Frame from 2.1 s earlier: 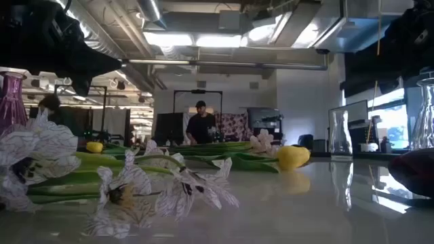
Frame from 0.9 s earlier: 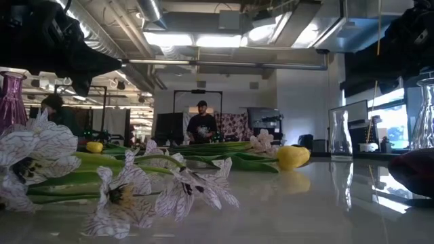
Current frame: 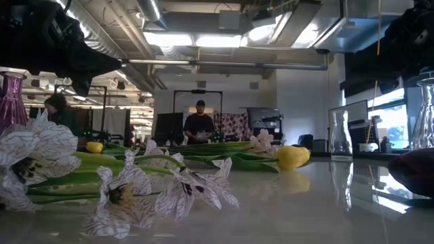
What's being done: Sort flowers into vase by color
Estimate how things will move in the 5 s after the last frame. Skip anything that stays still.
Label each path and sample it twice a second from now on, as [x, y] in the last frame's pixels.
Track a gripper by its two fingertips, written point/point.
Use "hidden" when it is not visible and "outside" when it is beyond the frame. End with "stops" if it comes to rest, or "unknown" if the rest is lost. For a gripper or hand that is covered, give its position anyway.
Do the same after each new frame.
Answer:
yellow tulip: [133, 150] [133, 150] [133, 150] [133, 150] [133, 150] [133, 150] [134, 150] [136, 148] [140, 149] [145, 151] [146, 151]
robot's left gripper: [122, 66]/[122, 65] [115, 9]/[115, 9] outside [151, 45]/[152, 45] [136, 109]/[141, 107] [114, 133]/[120, 129] [112, 149]/[116, 145] [121, 152]/[121, 152] [136, 125]/[136, 125] [145, 94]/[147, 93] [138, 140]/[148, 138]

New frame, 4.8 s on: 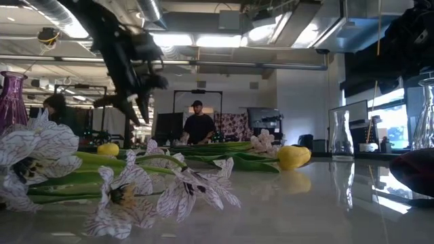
yellow tulip: [145, 151] [147, 151] [153, 139] [179, 76] [207, 51] [230, 36] [238, 31] [238, 30] [247, 26] [271, 29] [309, 47]
robot's left gripper: [141, 126]/[149, 124] [141, 151]/[150, 150] [150, 151]/[151, 151] [181, 72]/[181, 72] [204, 40]/[203, 40] [220, 40]/[219, 40] [221, 36]/[220, 37] [222, 34]/[221, 35] [222, 21]/[219, 26] outside outside
robot's right gripper: [350, 64]/[350, 64] [350, 64]/[350, 64] [350, 64]/[350, 64] [349, 8]/[349, 8] outside [265, 2]/[270, 23] [225, 16]/[233, 36] [217, 12]/[220, 23] [225, 17]/[225, 18] [265, 20]/[265, 21] [317, 37]/[317, 37]

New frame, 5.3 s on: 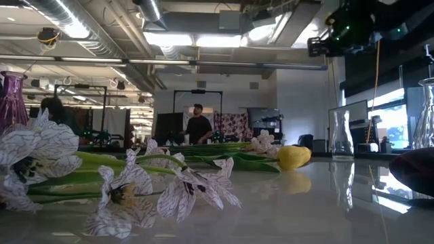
yellow tulip: [332, 58] [328, 62] [332, 83] [332, 95] [332, 103] stops
robot's left gripper: outside outside outside outside [172, 12]/[177, 5] [175, 22]/[179, 17] [163, 16]/[165, 10] [138, 23]/[142, 19] [143, 29]/[148, 26] stops
robot's right gripper: [329, 46]/[329, 46] [326, 54]/[326, 54] [326, 65]/[334, 63] [326, 65]/[337, 64] [328, 64]/[339, 67] [287, 48]/[299, 57] [240, 86]/[247, 95] [254, 123]/[261, 131] [255, 136]/[261, 144] [257, 141]/[264, 152] [262, 147]/[264, 150]

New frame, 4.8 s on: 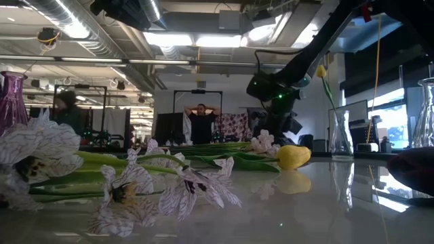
yellow tulip: [234, 146] [234, 146] [271, 127] [351, 127] [336, 158] [334, 158] [329, 158] [304, 115] [326, 58] [341, 39] [342, 45]
pale pink blossom sprig: [252, 146] [252, 146] [258, 146] [271, 148] stops
robot's left gripper: [144, 30]/[149, 28] [143, 30]/[148, 28] [143, 29]/[147, 28] [145, 28]/[148, 27] [147, 27]/[151, 24] [147, 23]/[150, 21] [139, 4]/outside outside outside outside outside
robot's right gripper: [262, 145]/[265, 151] [250, 137]/[254, 140] [277, 92]/[283, 97] [335, 111]/[341, 111] [312, 128]/[332, 131] [316, 143]/[326, 143] [319, 156]/[320, 156] [265, 83]/[266, 83] [316, 23]/[316, 23] [341, 17]/[341, 17] [342, 22]/[342, 22]

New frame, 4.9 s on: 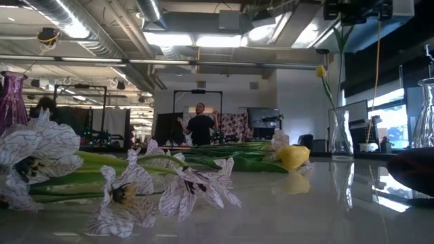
yellow tulip: [342, 43] [342, 52] [344, 60] [344, 71] [343, 82] [343, 87] stops
robot's left gripper: outside outside outside outside outside outside outside outside [118, 40]/[116, 32] [89, 132]/[84, 131] [90, 154]/[83, 154]
robot's right gripper: [342, 17]/[342, 17] [342, 26]/[342, 26] [341, 33]/[346, 33] [332, 41]/[346, 41] [333, 69]/[349, 71] [336, 53]/[353, 56] [327, 40]/[341, 46] [288, 16]/[309, 31] [235, 15]/[265, 37] [226, 108]/[254, 123] [241, 140]/[271, 149]

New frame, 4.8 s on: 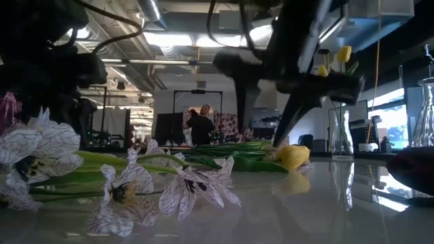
yellow tulip: [252, 161] [264, 163] [276, 164] [292, 167] [305, 169] [303, 141] [301, 71] [301, 19] [315, 42] [326, 64] [330, 89]
pale pink blossom sprig: [271, 148] [268, 149] [264, 151] [263, 153] stops
robot's left gripper: [87, 154]/[80, 154] [83, 154]/[76, 154] [87, 112]/[81, 109] [91, 101]/[86, 95] [91, 101]/[86, 95] [95, 94]/[90, 88] [124, 18]/[120, 10] [149, 13]/[150, 5] [151, 15]/[154, 8] stops
robot's right gripper: [239, 124]/[270, 135] [243, 155]/[273, 163] [268, 161]/[275, 163] [286, 136]/[293, 137] [296, 135]/[327, 135] [302, 161]/[314, 162] [279, 59]/[280, 59] [294, 2]/[294, 2] [311, 28]/[311, 28] [320, 40]/[320, 40] [321, 61]/[322, 61]

